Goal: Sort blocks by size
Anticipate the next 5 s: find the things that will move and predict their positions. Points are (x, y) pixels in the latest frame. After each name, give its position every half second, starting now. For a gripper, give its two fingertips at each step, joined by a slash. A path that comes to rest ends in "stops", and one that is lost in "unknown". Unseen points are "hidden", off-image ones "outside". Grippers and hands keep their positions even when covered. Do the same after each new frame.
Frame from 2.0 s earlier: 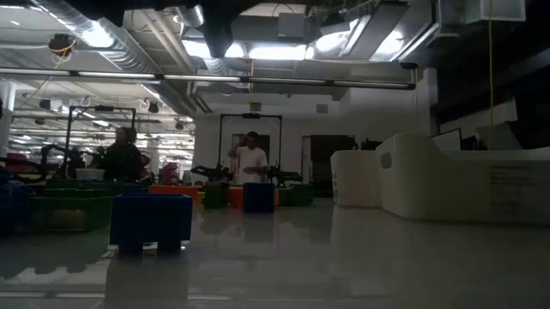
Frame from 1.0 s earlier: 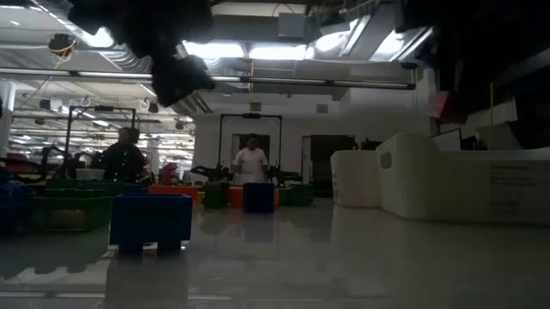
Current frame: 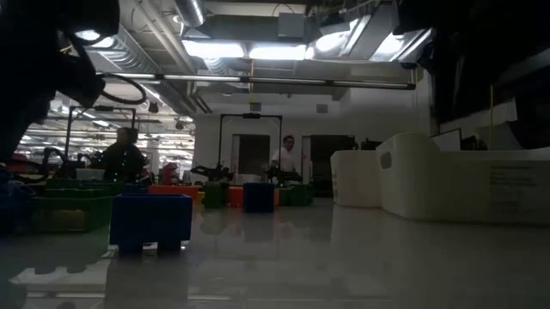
small orange block: hidden hidden hidden hidden (207, 55) hidden hidden hidden hidden hidden (423, 89)
robot's left gripper: outside outside outside (28, 195)/(25, 194) (228, 56)/(228, 28) outside outside outside outside (264, 8)/outside (263, 19)/outside
robot's right gripper: (457, 112)/(438, 115) (458, 112)/(438, 115) (451, 109)/(432, 113) (419, 90)/(400, 100) (331, 3)/(311, 19) outside outside outside outside outside (430, 95)/(418, 93)

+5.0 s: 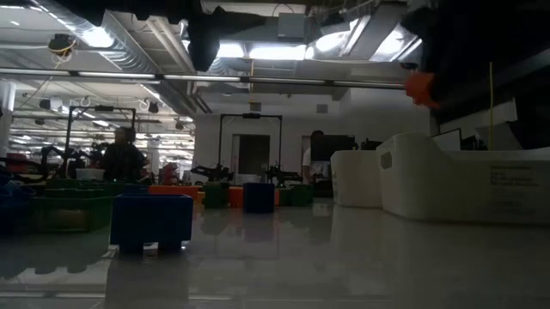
small orange block: (423, 89) (427, 95) (438, 106) (447, 113) hidden hidden hidden hidden hidden hidden hidden
blue block: (258, 197) (258, 197) (258, 197) (258, 197) (254, 198) (244, 200) (233, 202) (221, 202) (230, 197) hidden hidden
robot's left gripper: (263, 19)/outside (310, 71)/(315, 45) (398, 97)/(416, 80) (395, 139)/(414, 129) (348, 148)/(362, 140) (269, 183)/(274, 183) (263, 183)/(268, 183) (228, 193)/(234, 195) (229, 203)/(233, 204) (391, 75)/(400, 58) (405, 90)/(418, 75)
robot's right gripper: (430, 95)/(418, 93) (449, 102)/(428, 101) (451, 102)/(423, 100) (456, 101)/(426, 101) (459, 101)/(429, 102) (459, 101)/(428, 102) (459, 102)/(428, 102) (459, 101)/(428, 102) (460, 102)/(429, 102) (498, 104)/(459, 105) (482, 88)/(448, 89)

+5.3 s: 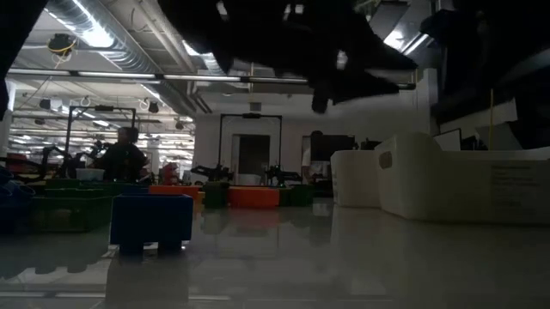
blue block: (151, 222) (151, 222) (151, 222) (157, 222) (179, 221) (283, 158) (411, 73) (415, 87) hidden hidden hidden
robot's left gripper: (399, 85)/(412, 64) (247, 101)/(217, 66) (178, 117)/(97, 112) (192, 173)/(110, 187) (206, 225)/(133, 244) (287, 188)/(258, 196) (409, 66)/(411, 65) (413, 93)/(420, 92) (397, 69)/(408, 57) (281, 5)/outside (193, 35)/(181, 11)
robot's right gripper: (481, 87)/(449, 90) (469, 79)/(440, 86) (466, 77)/(437, 85) (465, 77)/(436, 85) (468, 77)/(438, 85) (471, 77)/(440, 86) (482, 83)/(449, 89) (483, 84)/(450, 90) (469, 82)/(439, 87) (319, 39)/(318, 49) (237, 114)/(251, 117)

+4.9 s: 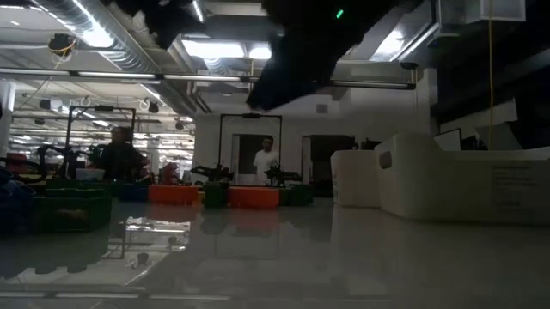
long orange block: (253, 197) (253, 197) (252, 198) (272, 159) (340, 117) (386, 128) hidden hidden hidden hidden hidden
green block: (215, 195) (215, 195) (215, 195) (215, 195) (215, 195) (215, 195) (215, 195) (215, 195) (213, 191) (254, 161) (327, 100)
robot's left gripper: (203, 27)/(191, 3) (181, 57)/(167, 35) (180, 58)/(166, 36) (178, 63)/(168, 38) (195, 114)/(196, 97) (214, 149)/(225, 137) (212, 158)/(226, 147) (208, 179)/(226, 176) (205, 201)/(221, 201) (262, 163)/(268, 161) (339, 105)/(346, 100)
robot's right gripper: (247, 97)/(260, 102) (235, 171)/(254, 169) (240, 200)/(255, 196) (268, 157)/(274, 155) (346, 115)/(345, 109) (388, 119)/(384, 108) (404, 136)/(397, 122) (397, 138)/(391, 124) (400, 138)/(393, 124) (409, 120)/(401, 108) (399, 83)/(399, 77)

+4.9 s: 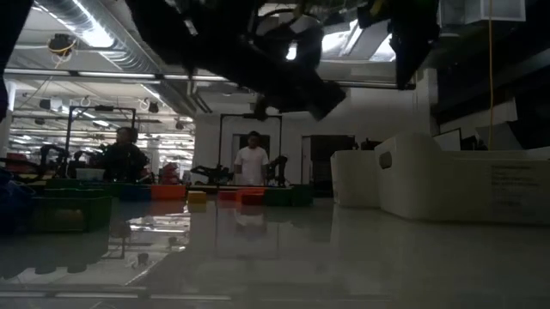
long red-orange block: (168, 192) (168, 192) (168, 192) (168, 192) (168, 191) (169, 191) (186, 179) hidden hidden hidden hidden
robot's left gripper: (329, 105)/(336, 101) (374, 119)/(383, 113) (314, 130)/(323, 125) (184, 149)/(189, 153) (153, 179)/(158, 185) (149, 190)/(153, 195) (170, 184)/(173, 187) (301, 125)/(306, 120) (351, 123)/(357, 118) (328, 127)/(339, 118) (245, 101)/(249, 92)
robot's right gripper: (401, 85)/(400, 79) (397, 83)/(397, 78) (384, 81)/(387, 78) (360, 70)/(366, 71) (356, 56)/(360, 60) (355, 56)/(359, 60) (356, 56)/(359, 60) (357, 57)/(360, 60) (358, 57)/(360, 60) (357, 56)/(358, 60) (321, 94)/(309, 85)

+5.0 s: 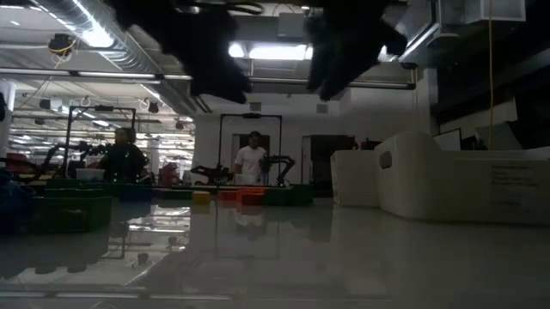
green block: (297, 195) (297, 195) (298, 195) (298, 195) (296, 197) (295, 197) (286, 196) (298, 198) (305, 199) (302, 187) (294, 169)
robot's left gripper: (245, 101)/(249, 92) (198, 105)/(197, 92) (200, 102)/(197, 90) (200, 103)/(197, 90) (200, 103)/(197, 90) (199, 103)/(197, 90) (200, 103)/(197, 90) (200, 103)/(197, 90) (200, 103)/(197, 90) (199, 104)/(196, 91) (193, 98)/(190, 81)
robot's right gripper: (321, 94)/(309, 85) (305, 174)/(289, 159) (308, 190)/(296, 180) (306, 190)/(297, 185) (300, 190)/(290, 182) (299, 190)/(289, 182) (293, 190)/(280, 179) (297, 193)/(282, 185) (325, 197)/(303, 195) (322, 215)/(313, 214) (322, 144)/(314, 145)

